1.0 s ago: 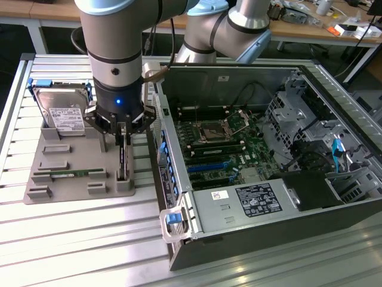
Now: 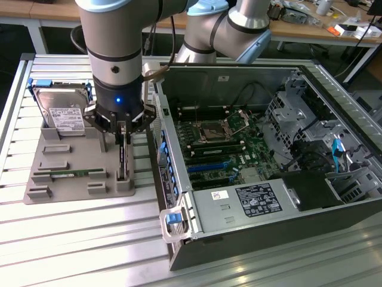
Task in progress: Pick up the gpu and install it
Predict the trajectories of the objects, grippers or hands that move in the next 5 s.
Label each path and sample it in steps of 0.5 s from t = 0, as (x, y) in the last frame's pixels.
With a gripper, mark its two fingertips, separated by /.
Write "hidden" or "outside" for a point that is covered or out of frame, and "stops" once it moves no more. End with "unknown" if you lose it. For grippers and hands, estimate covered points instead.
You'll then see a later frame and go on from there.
gripper: (128, 142)/(120, 143) (128, 142)/(120, 142) (128, 141)/(120, 141) (128, 140)/(120, 141) (128, 140)/(120, 140) (128, 139)/(120, 139) (128, 138)/(120, 138) (128, 137)/(119, 137) (128, 136)/(119, 136) stops

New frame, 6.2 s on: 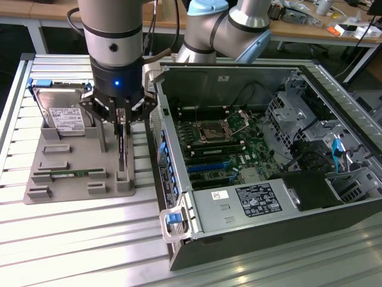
gripper: (128, 132)/(119, 132) (128, 131)/(119, 132) (128, 131)/(119, 131) (128, 130)/(119, 130) (128, 129)/(119, 129) (128, 128)/(119, 129) (128, 128)/(119, 128) (128, 126)/(119, 127) stops

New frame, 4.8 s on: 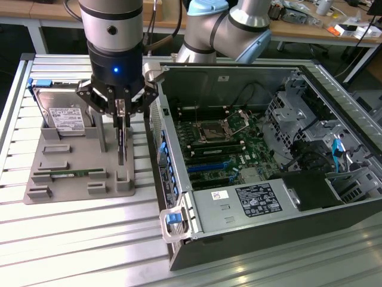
graphics card: (122, 138) (122, 137) (122, 136) (122, 135) (121, 134) (121, 133) (121, 132) (121, 131) stops
gripper: (127, 125)/(119, 125) (127, 124)/(118, 124) (127, 122)/(118, 122) (127, 121)/(118, 121) (127, 120)/(118, 120) (127, 119)/(118, 120) (127, 118)/(118, 118) (127, 117)/(118, 117) (127, 116)/(118, 116) stops

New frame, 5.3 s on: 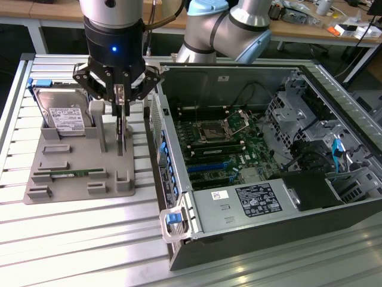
graphics card: (121, 128) (121, 127) (121, 125) (121, 124) (121, 123) (121, 123) stops
gripper: (127, 113)/(118, 113) (127, 112)/(117, 112) (127, 110)/(117, 110) (127, 109)/(117, 109) (127, 108)/(117, 108) (127, 108)/(117, 108) stops

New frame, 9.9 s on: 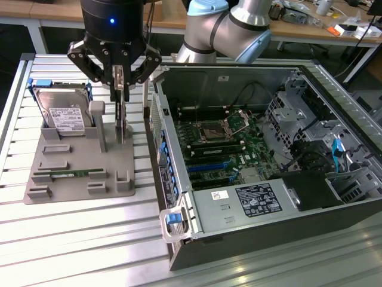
graphics card: (120, 114) (120, 113) (120, 112) (120, 110) (120, 108) (120, 107) (120, 105) (119, 103) (119, 102) stops
gripper: (126, 99)/(116, 99) (126, 98)/(116, 98) (126, 96)/(116, 96) (126, 95)/(116, 95) (126, 94)/(116, 94) (126, 91)/(116, 91) (126, 90)/(116, 90) (126, 89)/(116, 88) (126, 87)/(116, 87) (126, 86)/(115, 86) (126, 84)/(115, 84)

